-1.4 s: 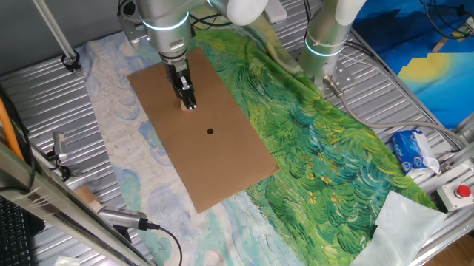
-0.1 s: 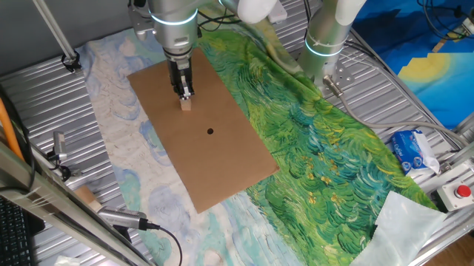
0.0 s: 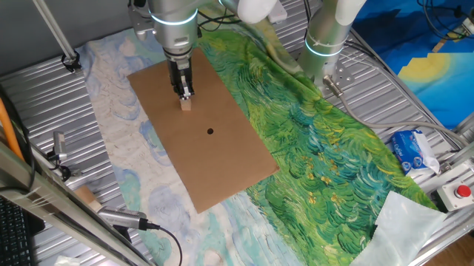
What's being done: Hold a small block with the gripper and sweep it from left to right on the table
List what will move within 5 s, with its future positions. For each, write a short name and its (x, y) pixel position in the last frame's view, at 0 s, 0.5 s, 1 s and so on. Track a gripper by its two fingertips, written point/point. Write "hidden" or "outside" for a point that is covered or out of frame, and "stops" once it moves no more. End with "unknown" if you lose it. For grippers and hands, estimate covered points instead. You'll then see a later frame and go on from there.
black two-finger gripper: (187, 99)/(186, 95) (187, 92)/(186, 89) (187, 86)/(186, 82) (187, 83)/(186, 80) (185, 86)/(184, 83) (183, 90)/(182, 86) (182, 92)/(181, 88) (183, 92)/(182, 88) (183, 92)/(182, 88) (181, 94)/(180, 90) (182, 96)/(182, 92)

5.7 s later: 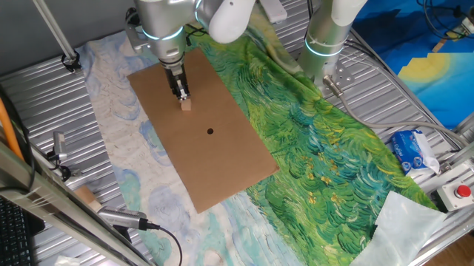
black two-finger gripper: (184, 100)/(184, 96) (184, 101)/(184, 97) (185, 103)/(184, 98) (186, 108)/(183, 95) (187, 110)/(183, 96) (186, 110)/(184, 99) (185, 111)/(184, 101) (185, 110)/(184, 102) stops

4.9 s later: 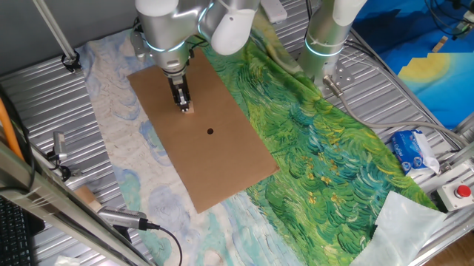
small wooden block: (189, 108) (189, 112) (189, 118) (189, 126) (190, 134) (190, 137) (190, 141) (190, 145) stops
black two-finger gripper: (186, 112)/(184, 105) (185, 117)/(184, 110) (185, 124)/(184, 116) (185, 132)/(185, 124) (186, 140)/(185, 132) (186, 143)/(186, 135) (186, 148)/(185, 139) (185, 152)/(185, 143) stops

